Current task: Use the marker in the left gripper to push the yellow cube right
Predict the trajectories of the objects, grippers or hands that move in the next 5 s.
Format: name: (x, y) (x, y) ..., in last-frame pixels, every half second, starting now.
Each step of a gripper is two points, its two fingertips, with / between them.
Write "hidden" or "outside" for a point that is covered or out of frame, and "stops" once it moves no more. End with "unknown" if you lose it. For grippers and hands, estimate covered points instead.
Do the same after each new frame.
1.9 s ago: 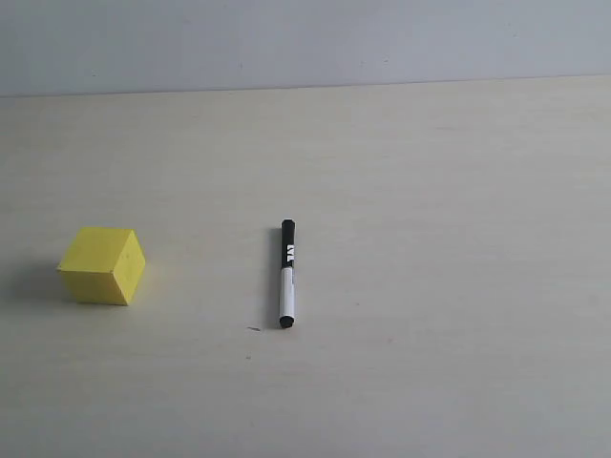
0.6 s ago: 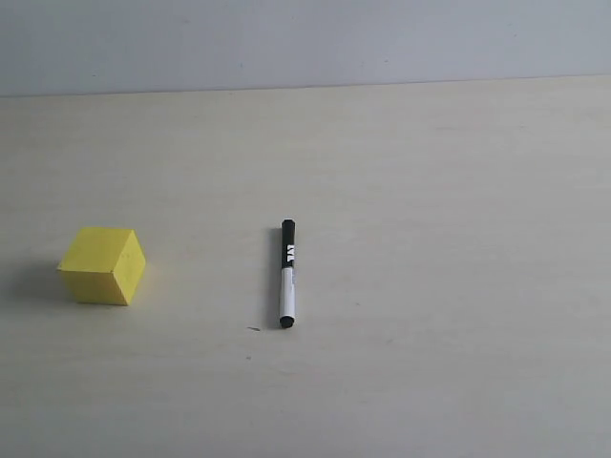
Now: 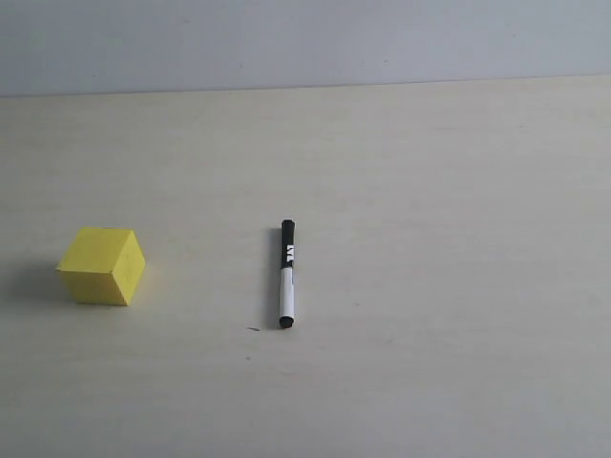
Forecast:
robot's left gripper: outside outside outside outside (16, 167)/(17, 167) (245, 167)/(245, 167) (338, 158)/(365, 189) (341, 91)/(344, 92) (229, 164)/(254, 170) (248, 262)/(298, 264) (258, 273)/(307, 274)

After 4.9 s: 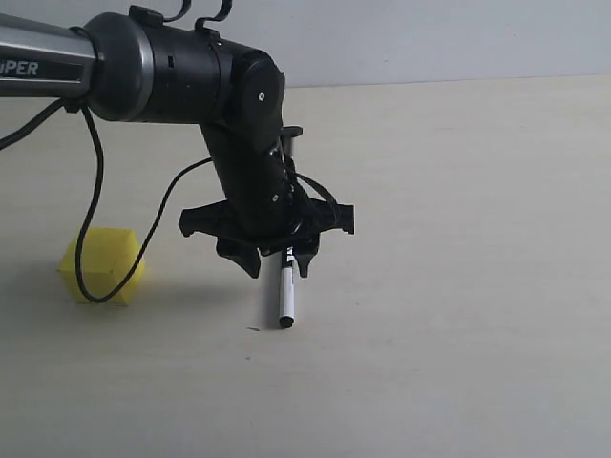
black and white marker: (287, 273) (287, 273) (287, 273) (287, 273) (285, 273) (254, 224) (205, 143) (115, 119) (4, 175) (3, 217) (2, 246)
robot's left gripper: (257, 271)/(306, 271) (267, 277)/(315, 277) (265, 279)/(314, 279) (266, 293)/(315, 295) (265, 301)/(313, 303) (288, 258)/(306, 263) (208, 122)/(216, 140) (10, 101)/(16, 115) outside outside outside

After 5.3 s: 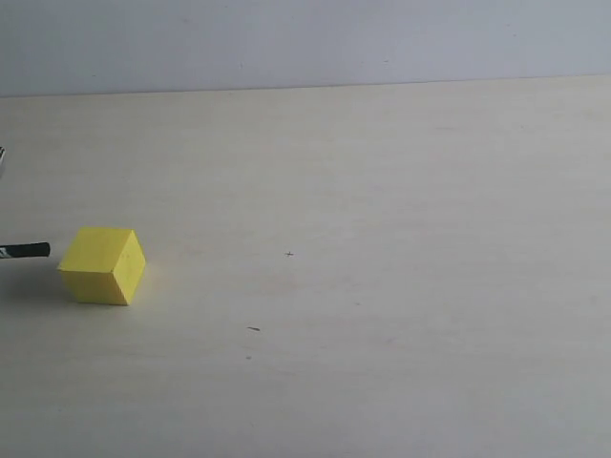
yellow cube: (102, 265) (102, 265) (136, 271) (165, 275) (184, 275) (211, 275) (242, 276) (274, 277) (299, 278) stops
black and white marker: (3, 252) (5, 252) (16, 261) (62, 263) (60, 275) (90, 277) (113, 275) (135, 272) (152, 271) (153, 279) (171, 268)
robot's left gripper: outside outside outside (43, 254)/(32, 269) (39, 278)/(31, 293) (49, 283)/(42, 298) (104, 264)/(99, 280) (156, 251)/(149, 267) (115, 273)/(108, 288) (118, 277)/(112, 292) (138, 267)/(132, 283)

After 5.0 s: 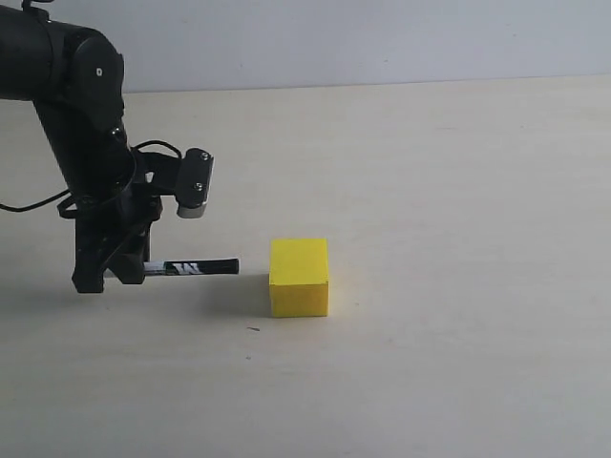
yellow cube: (299, 278) (299, 278) (314, 278) (334, 279) (363, 277) (391, 274) (395, 274) (403, 276) (426, 277) (453, 279) (466, 279)
black and white marker: (171, 268) (170, 287) (207, 285) (228, 286) (244, 279) (262, 258) (261, 257) (284, 272) (317, 280) (339, 275) (348, 274)
robot's left gripper: (138, 267)/(132, 283) (137, 290)/(130, 306) (159, 275)/(153, 291) (204, 281)/(198, 296) (239, 279)/(237, 294) (226, 247)/(221, 262) (218, 260)/(212, 274) (287, 270)/(280, 285) (275, 276)/(273, 291) (283, 264)/(280, 279) (349, 258)/(346, 274)

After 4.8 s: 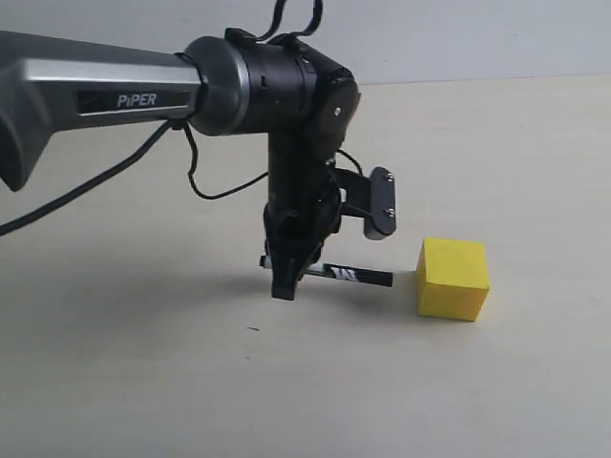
yellow cube: (453, 279) (487, 281) (506, 281) (513, 281) stops
black and white marker: (327, 271) (379, 278) (385, 275) (370, 270) (371, 271) (362, 244) (330, 215) (289, 245) (278, 264) (280, 272) (281, 275)
robot's left gripper: (293, 261)/(290, 277) (337, 268)/(338, 284) (362, 270)/(362, 287) (338, 265)/(338, 281) (338, 265)/(338, 281) (335, 255)/(338, 271) (299, 221)/(316, 225) (279, 280)/(298, 277) (276, 290)/(295, 287) (278, 305)/(296, 302) (280, 306)/(298, 303)

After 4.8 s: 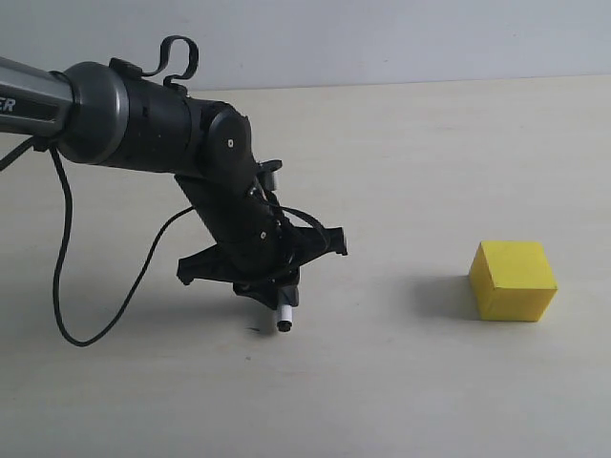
robot's left gripper: (279, 305)/(297, 302) (283, 300)/(301, 297) (283, 302)/(301, 298) (280, 311)/(298, 307) (281, 310)/(299, 307) (286, 305)/(305, 301) (285, 307)/(304, 303) (278, 311)/(309, 305) (287, 289)/(300, 286) (358, 227)/(358, 227) (346, 259)/(347, 259)

